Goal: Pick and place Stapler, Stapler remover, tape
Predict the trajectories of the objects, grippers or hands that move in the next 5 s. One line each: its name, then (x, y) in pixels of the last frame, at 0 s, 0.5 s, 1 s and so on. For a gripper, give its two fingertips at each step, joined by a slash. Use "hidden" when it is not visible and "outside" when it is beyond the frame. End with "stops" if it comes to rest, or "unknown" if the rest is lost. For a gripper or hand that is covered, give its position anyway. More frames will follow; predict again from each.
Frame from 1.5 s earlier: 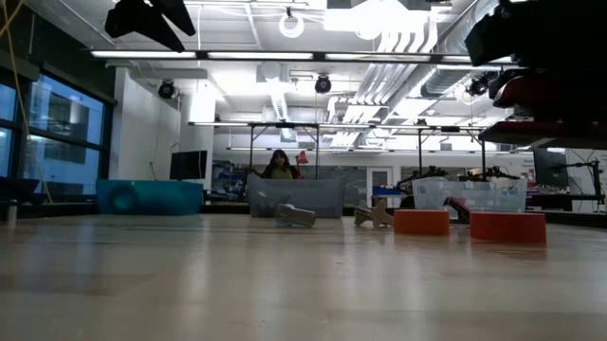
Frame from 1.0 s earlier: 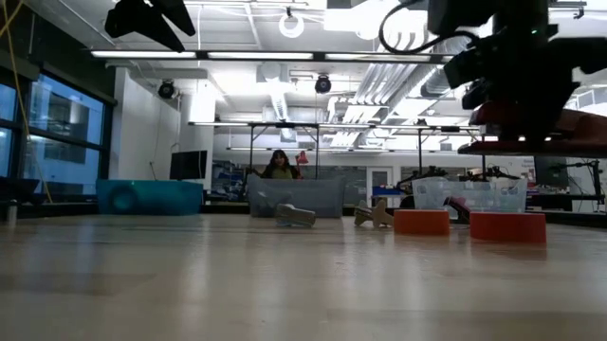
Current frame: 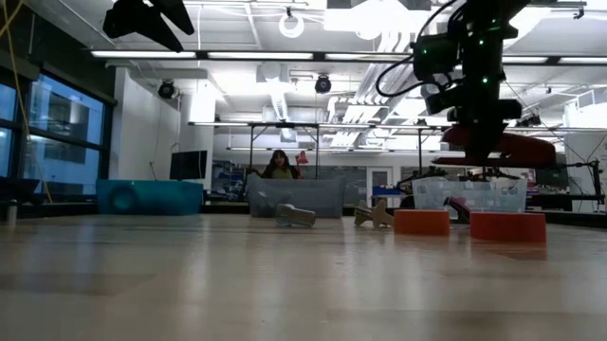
red stapler: (497, 149) (491, 157) (486, 165) (480, 172) (469, 174) (468, 180) (470, 189) (472, 198) stops
robot's right gripper: (482, 165)/(475, 162) (462, 165)/(464, 162) (461, 167)/(457, 160) (470, 186)/(463, 179) (456, 185)/(449, 177) (455, 190)/(448, 185) (463, 210)/(454, 206) (461, 211)/(453, 206) (469, 201)/(452, 187) (463, 178)/(450, 164) (450, 150)/(445, 136)

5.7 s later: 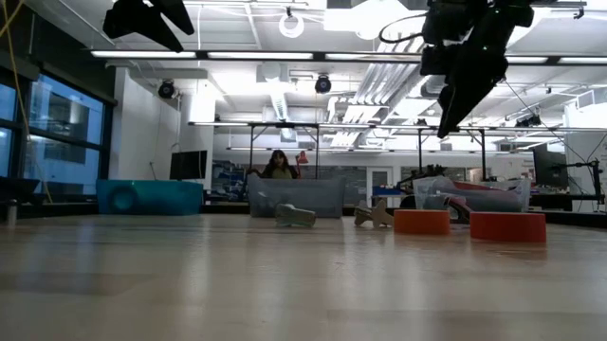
pink staple remover: (458, 210) (458, 210) (458, 210) (458, 210) (458, 210) (458, 210) (456, 210) (421, 178) (353, 124) (311, 138) (313, 172)
robot's right gripper: (448, 128)/(440, 138) (485, 169)/(459, 174) (483, 196)/(454, 193) (481, 208)/(453, 203) (486, 231)/(458, 225) (473, 228)/(456, 224) (465, 227)/(462, 225) (442, 201)/(440, 201) (363, 128)/(363, 128) (311, 142)/(312, 142) (320, 183)/(322, 183)

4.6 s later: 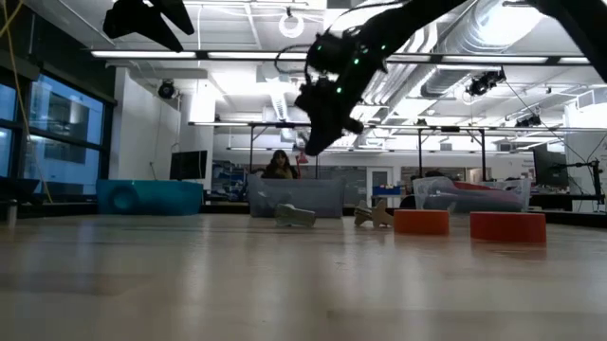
pink staple remover: (304, 144) (314, 179) (321, 204) stops
beige staple remover: (374, 215) (374, 215) (374, 215) (374, 215) (374, 215) (374, 215) (374, 215) (373, 215) (373, 215) (374, 216) (363, 204)
robot's right gripper: (309, 152)/(311, 153) (322, 184)/(324, 184) (320, 184)/(326, 185) (326, 156)/(330, 158) (367, 159)/(366, 163) (400, 166)/(392, 174) (417, 201)/(395, 208) (400, 219)/(378, 219) (382, 219)/(356, 215) (376, 218)/(361, 216) (375, 216)/(366, 215)

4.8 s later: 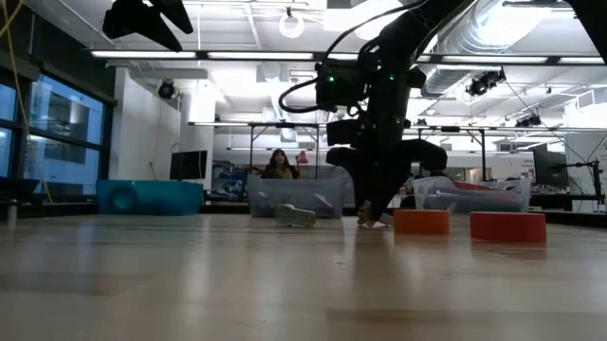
beige staple remover: (376, 216) (339, 179) (307, 149) (315, 154) (327, 173) (331, 180) (333, 184) (334, 190) (332, 203) stops
robot's right gripper: (373, 218)/(364, 216) (344, 185)/(337, 183) (300, 144)/(300, 142) (307, 145)/(312, 146) (319, 172)/(325, 174) (320, 177)/(327, 180) (323, 179)/(330, 183) (321, 175)/(334, 183) (322, 152)/(333, 161) (308, 103)/(313, 116) (284, 91)/(291, 101)

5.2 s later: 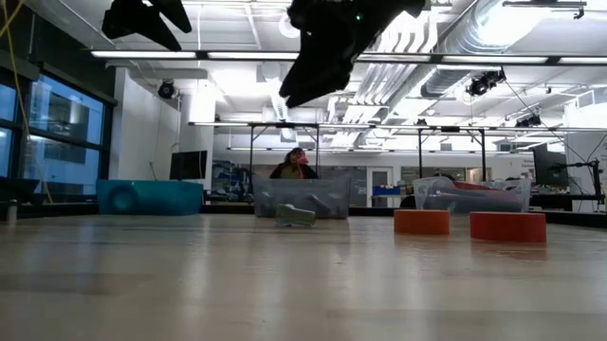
grey-green staple remover: (295, 216) (295, 216) (295, 216) (293, 216) (290, 204) (292, 172) (303, 156) (310, 160) (315, 162) (313, 179) (311, 205)
robot's right gripper: (282, 94)/(288, 105) (290, 175)/(296, 175) (290, 217)/(298, 208) (286, 224)/(293, 220) (288, 224)/(289, 223) (290, 177)/(292, 177) (304, 158)/(306, 158) (307, 163)/(309, 164) (310, 165)/(314, 167) (307, 164)/(315, 169) (309, 147)/(318, 154)

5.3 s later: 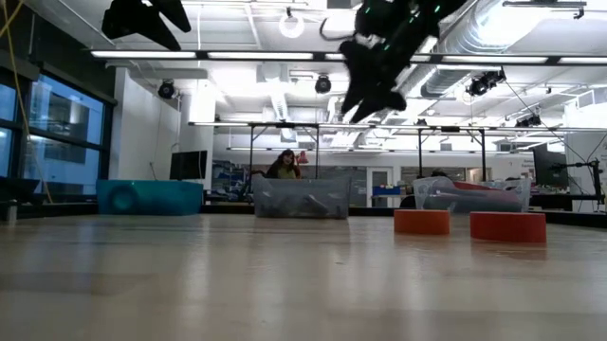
red tape roll: (508, 227) (508, 227) (508, 227) (508, 227) (508, 227) (508, 227) (508, 227) (508, 227) (507, 223) (452, 172) (392, 118)
robot's left gripper: (180, 50)/(189, 32) (189, 43)/(199, 23) (194, 42)/(204, 22) (194, 41)/(199, 25) (196, 40)/(197, 26) (196, 40)/(197, 26) (195, 41)/(196, 28) (196, 41)/(196, 27) (195, 41)/(197, 27) (203, 31)/(204, 13) outside
robot's right gripper: (341, 114)/(349, 122) (398, 77)/(404, 86) (425, 62)/(428, 72) (444, 52)/(447, 64) (458, 109)/(462, 113) (496, 158)/(511, 154) (524, 187)/(545, 188) (516, 223)/(541, 227) (529, 236)/(542, 236) (466, 200)/(470, 201) (349, 67)/(352, 69)

